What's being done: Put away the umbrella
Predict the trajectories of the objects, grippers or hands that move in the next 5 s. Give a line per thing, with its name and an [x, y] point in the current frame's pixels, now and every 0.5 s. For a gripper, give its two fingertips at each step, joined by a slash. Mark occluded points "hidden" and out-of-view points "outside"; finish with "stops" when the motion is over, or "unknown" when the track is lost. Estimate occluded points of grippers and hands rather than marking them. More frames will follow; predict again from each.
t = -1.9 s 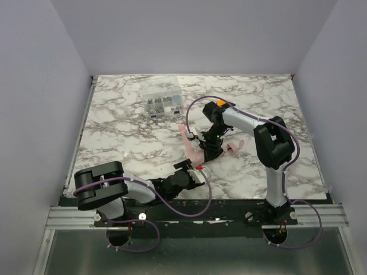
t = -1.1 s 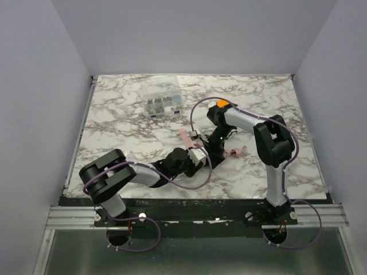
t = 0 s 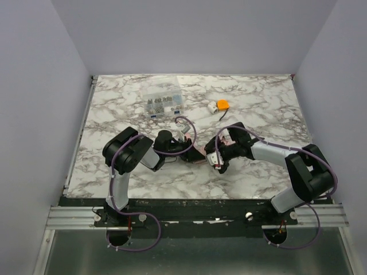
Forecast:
pink folded umbrella: [213, 150] [213, 150] [213, 150] [213, 153] [211, 156] [208, 158] [207, 158] [205, 161] [205, 167] [213, 179] [221, 191]
robot's left gripper: [200, 158]/[203, 159] [200, 158]/[203, 159] [190, 162]/[198, 163] [177, 162]/[188, 158] [177, 157]/[187, 149] [180, 153]/[188, 147] [175, 151]/[181, 149] [162, 159]/[171, 158] [180, 163]/[187, 175] [192, 181]/[196, 195] [198, 184]/[201, 200]
robot's right gripper: [212, 164]/[205, 149] [209, 152]/[207, 147] [207, 155]/[204, 149] [207, 158]/[203, 152] [206, 164]/[202, 158] [204, 167]/[200, 160] [200, 168]/[198, 162] [198, 170]/[196, 164] [198, 177]/[196, 173] [211, 196]/[212, 194] [214, 197]/[215, 195]

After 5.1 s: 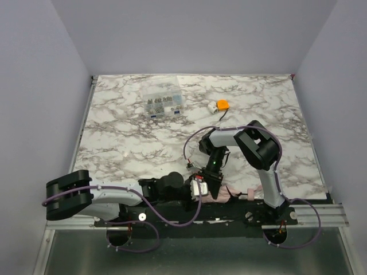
pink folded umbrella: [224, 195] [224, 194] [226, 190] [229, 179] [232, 171] [232, 170] [230, 170] [226, 170] [224, 168] [224, 165] [225, 161]
robot's left gripper: [204, 189]/[205, 205] [204, 188]/[206, 202] [206, 188]/[209, 199] [208, 182]/[212, 191] [209, 178]/[214, 187] [210, 177]/[215, 185] [210, 176]/[215, 184] [205, 174]/[210, 182] [191, 156]/[203, 172] [203, 165]/[206, 186] [207, 168]/[208, 170]
robot's right gripper: [214, 197]/[215, 195] [214, 197]/[215, 195] [217, 193]/[218, 191] [218, 158]/[219, 146] [231, 170]/[223, 152] [229, 173]/[219, 155] [227, 178]/[222, 165] [220, 175]/[218, 168] [218, 173]/[216, 167] [216, 172]/[216, 168] [216, 171]/[216, 168]

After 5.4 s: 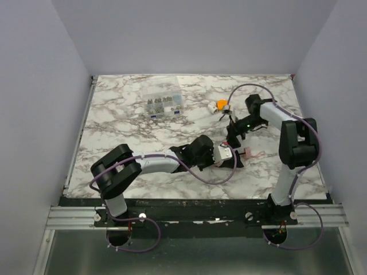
robot's left gripper: [211, 162]/[212, 163] [216, 158]/[216, 158] [215, 154]/[217, 156] [196, 133]/[204, 142] [208, 154]/[210, 169] [209, 161]/[209, 162] [212, 154]/[212, 157] [213, 153]/[213, 155] [215, 156]/[215, 158] [215, 153]/[216, 155] [205, 140]/[211, 144]
robot's right gripper: [224, 149]/[226, 139] [232, 168]/[227, 148] [225, 156]/[223, 151] [220, 154]/[218, 149] [212, 156]/[212, 154] [213, 161]/[213, 158] [233, 138]/[234, 122] [232, 158]/[229, 138] [223, 159]/[219, 142] [222, 155]/[220, 147] [222, 155]/[219, 147]

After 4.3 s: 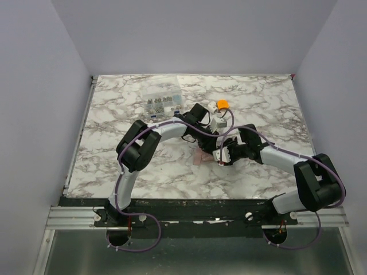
robot's left gripper: [215, 155]/[216, 157] [209, 147]/[214, 151] [190, 150]/[197, 151] [190, 158]/[195, 155] [195, 156]/[195, 156] [200, 141]/[200, 141] [208, 136]/[208, 136] [204, 135]/[204, 135] [215, 133]/[215, 133] [210, 131]/[210, 131] [208, 136]/[208, 136]
robot's right gripper: [223, 155]/[221, 148] [222, 155]/[219, 147] [221, 155]/[219, 147] [221, 155]/[218, 147] [221, 155]/[218, 147] [220, 155]/[218, 148] [218, 154]/[217, 146] [216, 158]/[214, 151] [212, 156]/[211, 148] stops

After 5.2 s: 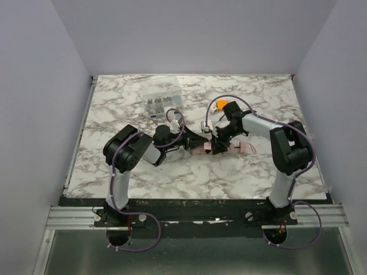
pink folded umbrella: [218, 149] [220, 149] [220, 150] [221, 153] [222, 156] stops
robot's left gripper: [208, 139]/[208, 139] [203, 145]/[203, 145] [202, 148]/[202, 148] [202, 149]/[202, 149] [204, 154]/[204, 154] [204, 154]/[204, 154] [203, 155]/[205, 155] [203, 156]/[206, 156] [201, 163]/[203, 164] [200, 163]/[204, 162] [191, 163]/[198, 164]
robot's right gripper: [213, 154]/[212, 148] [212, 154]/[212, 148] [211, 153]/[211, 149] [210, 155]/[210, 152] [211, 158]/[212, 157] stops

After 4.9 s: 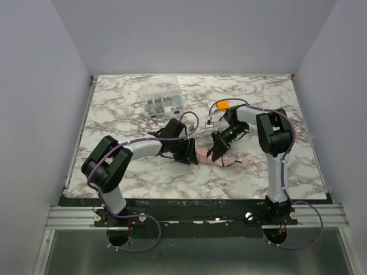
pink folded umbrella: [221, 158] [222, 154] [220, 149] [217, 146] [216, 148] [214, 149] [214, 150] [216, 151] [214, 155] [214, 156] [216, 154]
robot's left gripper: [192, 163]/[198, 163] [178, 146]/[189, 150] [168, 146]/[179, 147] [177, 141]/[187, 140] [185, 128]/[195, 126] [192, 130]/[198, 129] [201, 134]/[202, 134] [201, 132]/[205, 132] [171, 101]/[188, 105] [138, 138]/[155, 140] [140, 144]/[156, 146]
robot's right gripper: [212, 160]/[213, 159] [216, 162]/[216, 159] [217, 143]/[221, 139] [209, 150]/[218, 136] [233, 163]/[241, 147] [235, 172]/[240, 162] [231, 164]/[233, 161] [229, 162]/[236, 152] [218, 139]/[225, 125] [205, 153]/[211, 145] [209, 156]/[211, 153]

